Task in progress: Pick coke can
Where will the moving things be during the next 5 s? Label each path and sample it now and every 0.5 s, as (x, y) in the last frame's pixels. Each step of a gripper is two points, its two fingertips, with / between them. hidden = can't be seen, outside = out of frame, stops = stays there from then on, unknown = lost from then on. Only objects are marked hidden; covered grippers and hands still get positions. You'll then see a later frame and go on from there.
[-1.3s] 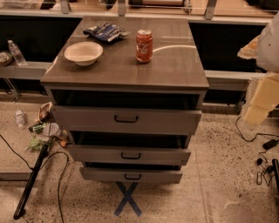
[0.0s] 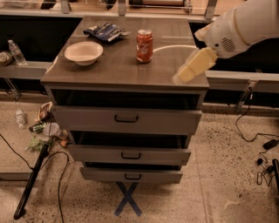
red coke can: (144, 46) (144, 46) (144, 46) (144, 46) (144, 46) (144, 46) (144, 46) (142, 46) (140, 44) (141, 29) (141, 13)
robot gripper: (176, 81)/(196, 34) (159, 71)/(185, 30) (148, 67)/(173, 34) (140, 65)/(161, 41) (132, 63)/(149, 48) (133, 60)/(148, 45) (130, 53)/(142, 40) (130, 47)/(137, 38) (129, 42)/(135, 35) (129, 27)/(135, 20) (128, 9)/(134, 3)

